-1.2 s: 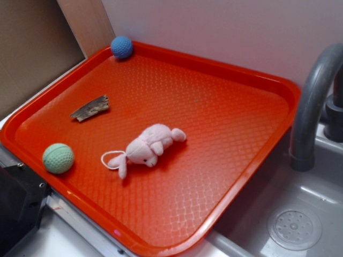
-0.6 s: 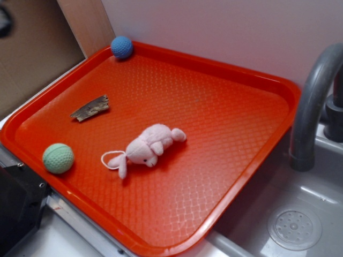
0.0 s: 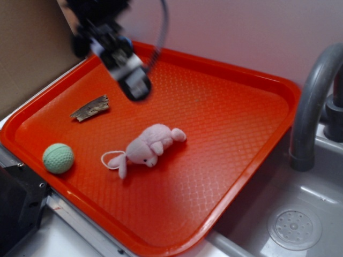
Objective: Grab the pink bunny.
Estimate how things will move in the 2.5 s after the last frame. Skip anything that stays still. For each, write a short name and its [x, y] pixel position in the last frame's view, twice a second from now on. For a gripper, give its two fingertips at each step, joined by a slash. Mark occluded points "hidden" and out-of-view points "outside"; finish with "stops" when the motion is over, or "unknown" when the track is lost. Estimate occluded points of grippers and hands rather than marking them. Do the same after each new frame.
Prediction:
pink plush bunny: [150, 146] [150, 146] [150, 146] [145, 123] [135, 85] [109, 16]
robot's right gripper: [128, 70]/[144, 87] [144, 123]/[159, 147] [149, 143]/[164, 169] [150, 145]/[163, 167] [133, 83]/[154, 98] [106, 12]/[131, 14]

